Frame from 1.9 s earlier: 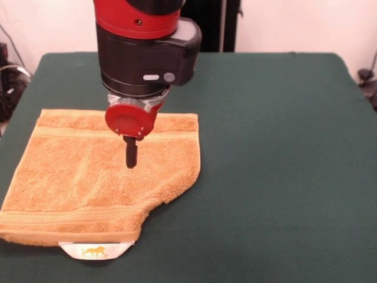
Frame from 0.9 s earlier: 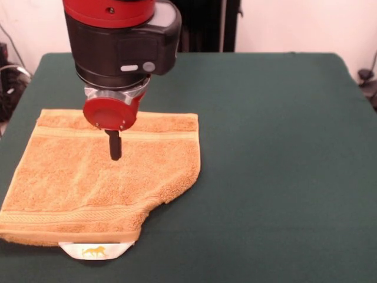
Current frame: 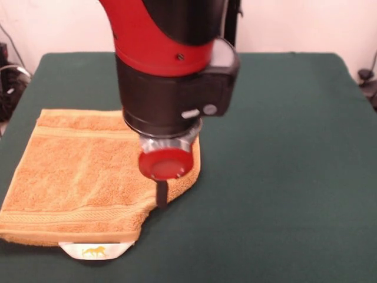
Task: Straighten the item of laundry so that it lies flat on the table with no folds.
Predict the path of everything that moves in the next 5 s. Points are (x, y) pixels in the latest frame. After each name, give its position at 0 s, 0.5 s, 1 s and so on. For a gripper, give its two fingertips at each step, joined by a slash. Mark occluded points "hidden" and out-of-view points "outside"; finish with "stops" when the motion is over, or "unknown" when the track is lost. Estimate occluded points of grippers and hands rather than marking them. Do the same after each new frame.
gripper: (158, 200)/(157, 174) (179, 221)/(175, 194) (164, 223)/(162, 197) (152, 214)/(152, 187) (148, 214)/(148, 188) (148, 214)/(148, 188) (148, 214)/(148, 188) (147, 201)/(147, 200) (146, 207)/(146, 207) (149, 218)/(149, 211) (151, 228)/(150, 203)

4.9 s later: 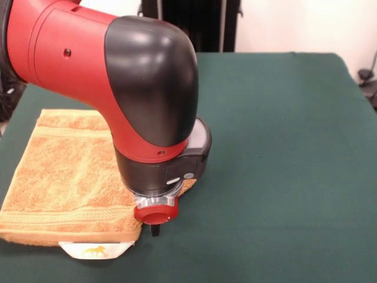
orange towel: (100, 176) (100, 176) (100, 176) (100, 176) (100, 176) (100, 176) (100, 176) (100, 176) (101, 178) (104, 186) (112, 213)
gripper: (150, 228)/(149, 203) (150, 228)/(149, 203) (147, 216)/(146, 191) (142, 199)/(141, 173) (141, 201)/(140, 176) (139, 207)/(139, 183) (140, 218)/(140, 194) (143, 225)/(142, 201) (143, 213)/(143, 213) (145, 216)/(145, 216) (141, 260)/(141, 260)

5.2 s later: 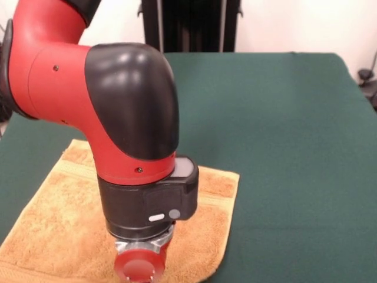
orange towel: (117, 231) (118, 236) (121, 243) (124, 258) stops
gripper: outside outside outside outside outside outside outside outside (126, 274)/(129, 246) (114, 195)/(115, 168) (60, 199)/(64, 173)

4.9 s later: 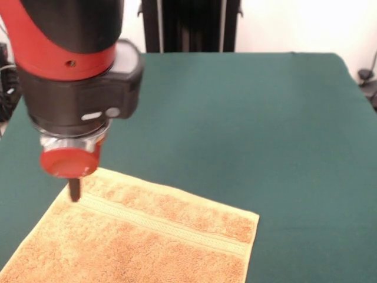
gripper: (77, 190)/(80, 163) (47, 219)/(52, 193) (57, 218)/(61, 192) (61, 210)/(64, 185) (82, 207)/(85, 184) (97, 213)/(100, 190) (99, 225)/(101, 202) (98, 228)/(100, 205) (101, 225)/(103, 202) (110, 214)/(111, 192) (113, 210)/(116, 189)

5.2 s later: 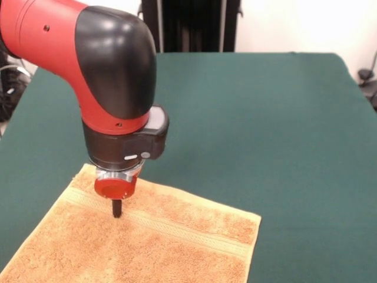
orange towel: (126, 261) (126, 260) (126, 260) (126, 259) (125, 253) (124, 244) stops
gripper: (113, 210)/(117, 189) (115, 207)/(119, 186) (119, 200)/(126, 180) (120, 195)/(128, 175) (122, 189)/(129, 169) (129, 169)/(136, 149) (133, 158)/(139, 139) (133, 157)/(139, 137) (133, 154)/(139, 134) (135, 142)/(141, 122) (132, 135)/(139, 116)

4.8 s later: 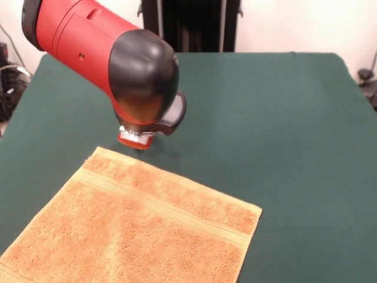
gripper: (133, 138)/(139, 119) (125, 119)/(133, 100) (93, 97)/(105, 77) (29, 132)/(46, 111) (46, 170)/(60, 148) (75, 190)/(85, 168) (94, 203)/(103, 181) (101, 209)/(110, 187) (101, 211)/(110, 189) (101, 211)/(110, 189) (100, 204)/(109, 184)

